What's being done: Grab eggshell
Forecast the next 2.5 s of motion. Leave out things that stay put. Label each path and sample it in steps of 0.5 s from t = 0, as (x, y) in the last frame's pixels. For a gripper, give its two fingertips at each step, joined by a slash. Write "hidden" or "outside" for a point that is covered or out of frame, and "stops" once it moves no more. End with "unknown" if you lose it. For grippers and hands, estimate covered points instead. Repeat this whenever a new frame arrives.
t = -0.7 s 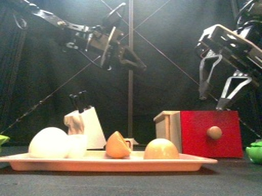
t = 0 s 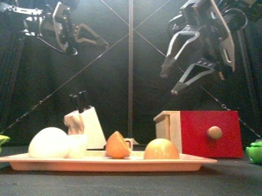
brown eggshell half: (118, 146) (118, 146) (118, 146) (119, 146) (127, 147) (124, 138)
left gripper: (108, 46)/(106, 47) (97, 45)/(94, 47) stops
right gripper: (163, 77)/(173, 93) (123, 105)/(137, 121) (112, 119)/(128, 132) (107, 140)/(124, 147) (113, 145)/(120, 145) (112, 136)/(117, 137)

